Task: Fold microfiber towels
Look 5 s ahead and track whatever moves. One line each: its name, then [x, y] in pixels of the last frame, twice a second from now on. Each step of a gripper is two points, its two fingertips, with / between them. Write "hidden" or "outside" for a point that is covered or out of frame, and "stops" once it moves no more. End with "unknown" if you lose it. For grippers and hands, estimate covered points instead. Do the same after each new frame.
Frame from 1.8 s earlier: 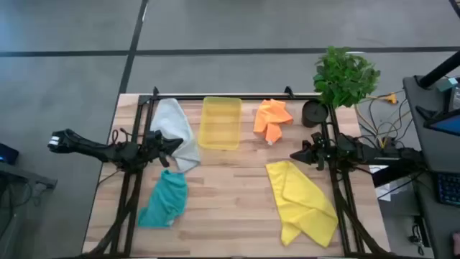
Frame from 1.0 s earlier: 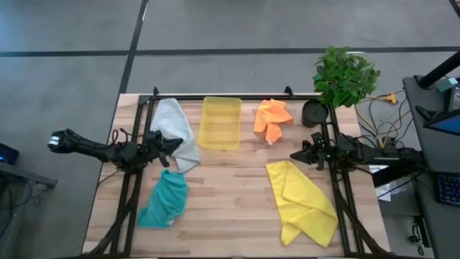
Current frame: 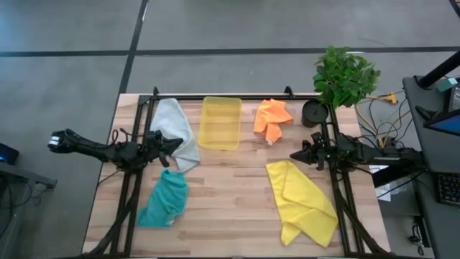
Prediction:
robot's left gripper: [185, 142]/[185, 142] [185, 142]/[185, 142] [185, 142]/[185, 142] [167, 122]/[167, 122] [179, 131]/[179, 131] [173, 149]/[173, 149] [157, 134]/[163, 138] [148, 129]/[155, 134] [146, 140]/[153, 145] [147, 138]/[154, 142] [151, 137]/[157, 141]
robot's right gripper: [290, 157]/[290, 156] [294, 144]/[293, 144] [305, 117]/[305, 117] [324, 107]/[324, 107] [325, 101]/[324, 101] [302, 108]/[302, 108] [292, 115]/[292, 114] stops

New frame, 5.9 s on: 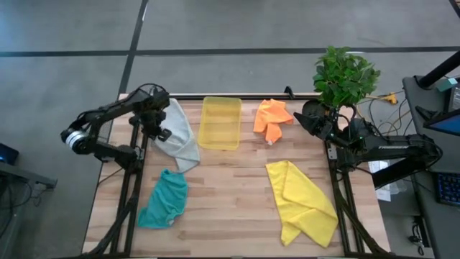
robot's left gripper: [155, 140]/[155, 140] [162, 134]/[162, 134] [164, 115]/[164, 115] [169, 110]/[169, 110] [170, 112]/[170, 112] [172, 109]/[172, 109] [170, 105]/[170, 105] [165, 103]/[165, 103] stops
robot's right gripper: [293, 114]/[292, 114] [273, 120]/[273, 120] [215, 124]/[216, 122] [176, 125]/[180, 116] [170, 119]/[176, 112] [173, 119]/[178, 112] [184, 124]/[190, 118] [186, 138]/[189, 133] [195, 154]/[197, 150] [203, 163]/[204, 161] [206, 152]/[206, 152]

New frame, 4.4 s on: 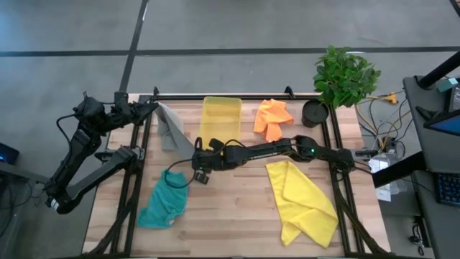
light gray microfiber towel: [178, 137] [181, 135] [189, 133] [208, 126] [217, 113] [231, 98] [244, 129] [243, 131] stops
robot's left gripper: [165, 102]/[165, 102] [164, 102]/[164, 102] [159, 95]/[159, 95] [161, 103]/[161, 103] [171, 88]/[171, 88] [178, 82]/[178, 82] [174, 123]/[174, 123] [199, 155]/[199, 155] [235, 177]/[235, 178] [235, 159]/[236, 167] [233, 160]/[234, 168]
robot's right gripper: [201, 162]/[202, 159] [204, 156]/[204, 156] [237, 122]/[237, 122] [266, 109]/[266, 109] [277, 83]/[277, 83] [300, 74]/[300, 74] [289, 133]/[289, 133] [278, 152]/[278, 152] [273, 139]/[273, 139] stops

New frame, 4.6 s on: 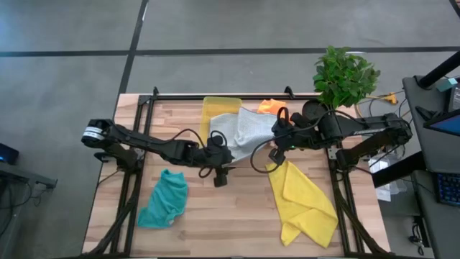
light gray microfiber towel: [242, 133] [241, 132] [240, 131] [238, 134] [233, 152] [228, 170] [227, 197] [229, 230] [229, 214] [228, 206] [228, 197]
robot's left gripper: [233, 157]/[235, 166] [229, 158]/[231, 166] [218, 159]/[219, 161] [201, 145]/[201, 145] [184, 114]/[184, 114] [184, 149]/[184, 149] [178, 217]/[178, 217] [187, 197]/[187, 197] [196, 181]/[196, 181] [194, 166]/[194, 166] [195, 156]/[195, 158]
robot's right gripper: [272, 138]/[272, 138] [270, 137]/[270, 137] [274, 135]/[274, 135] [276, 126]/[276, 126] [274, 117]/[274, 117] [279, 162]/[279, 162] [286, 225]/[286, 225] [287, 208]/[287, 208] [277, 189]/[277, 189] [274, 171]/[274, 171] [270, 160]/[270, 159]

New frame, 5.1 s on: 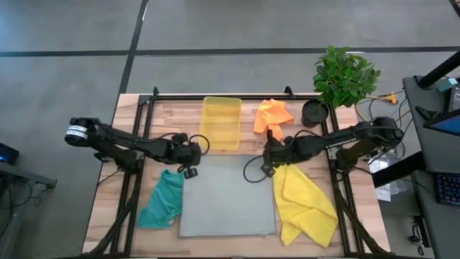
robot's left gripper: [194, 152]/[195, 156] [182, 163]/[183, 169] [179, 206]/[176, 214] [189, 233]/[186, 241] [182, 229]/[181, 235] [181, 231]/[181, 231] [182, 230]/[182, 230] [184, 231]/[184, 231] [186, 229]/[186, 229] [184, 236]/[184, 236] [183, 234]/[183, 234]
robot's right gripper: [269, 158]/[270, 157] [269, 167]/[271, 161] [281, 200]/[282, 194] [282, 202]/[282, 196] [280, 205]/[280, 199] [268, 226]/[267, 220] [269, 238]/[267, 231] [271, 234]/[269, 228] [271, 228]/[271, 228] [277, 238]/[277, 238] [280, 242]/[280, 242]

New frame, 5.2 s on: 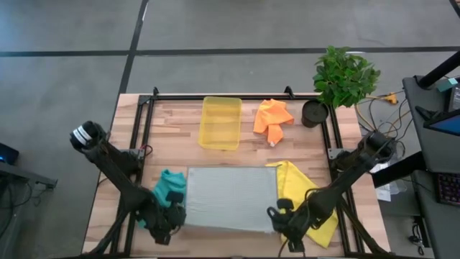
light gray microfiber towel: [231, 199] [231, 195] [231, 192] [231, 189] stops
robot's left gripper: [184, 223]/[184, 223] [187, 202]/[187, 202] [191, 192]/[191, 192] [194, 180]/[194, 180] [192, 174]/[192, 174] [192, 167]/[192, 167] [192, 159]/[192, 163] [196, 173]/[196, 173] [195, 183]/[195, 183] [197, 205]/[197, 205] [210, 214]/[210, 214]
robot's right gripper: [279, 232]/[279, 232] [278, 209]/[278, 209] [275, 193]/[275, 192] [273, 178]/[273, 178] [272, 170]/[272, 170] [275, 168]/[275, 168] [272, 164]/[274, 159] [261, 177]/[261, 176] [259, 186]/[259, 186] [257, 170]/[257, 170] [254, 158]/[254, 158]

